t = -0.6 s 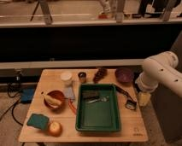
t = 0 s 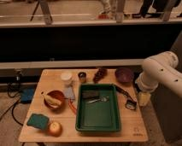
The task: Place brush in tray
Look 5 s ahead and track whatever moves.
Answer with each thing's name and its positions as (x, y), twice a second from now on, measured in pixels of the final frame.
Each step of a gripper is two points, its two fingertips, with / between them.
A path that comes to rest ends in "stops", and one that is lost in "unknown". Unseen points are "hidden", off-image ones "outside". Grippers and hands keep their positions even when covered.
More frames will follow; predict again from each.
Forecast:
robot's right gripper: (141, 105)/(135, 84) (141, 105)/(135, 84) (140, 105)/(135, 84) (137, 104)/(130, 84) (134, 103)/(127, 84) (133, 104)/(126, 85) (133, 104)/(125, 86) (133, 105)/(124, 88) (132, 106)/(123, 89) (132, 108)/(123, 91) (131, 109)/(122, 92)

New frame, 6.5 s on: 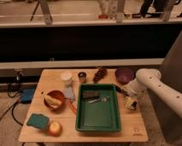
black-handled brush: (127, 98) (128, 98) (128, 98) (129, 98) (130, 98) (131, 98) (132, 98) (133, 95) (135, 93) (135, 92) (135, 91)
green plastic tray: (98, 108) (98, 108) (98, 108) (98, 108) (98, 108) (98, 108) (98, 108) (98, 108) (98, 109) (96, 109) (95, 110)
robot's right gripper: (124, 107)/(120, 90) (122, 104)/(122, 88) (123, 101)/(125, 86) (124, 101)/(126, 86) (125, 100)/(126, 89) (125, 97)/(126, 92) (126, 95)/(126, 94) (126, 93)/(127, 92) (127, 91)/(128, 90) (129, 89)/(129, 87) (129, 88)/(129, 87)

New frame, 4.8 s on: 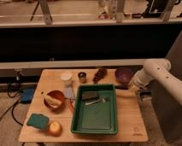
black-handled brush: (136, 91) (135, 91) (135, 91) (135, 91) (136, 91) (136, 92) (136, 92) (134, 94) (130, 96) (127, 98) (124, 100)
robot's right gripper: (129, 89)/(129, 87) (130, 88)/(130, 87) (133, 87)/(133, 85) (135, 86)/(135, 84) (137, 83)/(137, 82) (136, 87)/(135, 86) (132, 89)/(131, 88) (127, 92)/(126, 90) (122, 96)/(121, 94) (119, 98)/(118, 96) (117, 100)/(116, 99)

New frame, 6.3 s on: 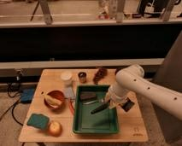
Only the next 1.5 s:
black-handled brush: (115, 106) (110, 107) (103, 110) (100, 112)
robot's right gripper: (107, 106)/(106, 104) (102, 108)/(101, 107) (95, 112)/(93, 111) (91, 113)/(90, 111)

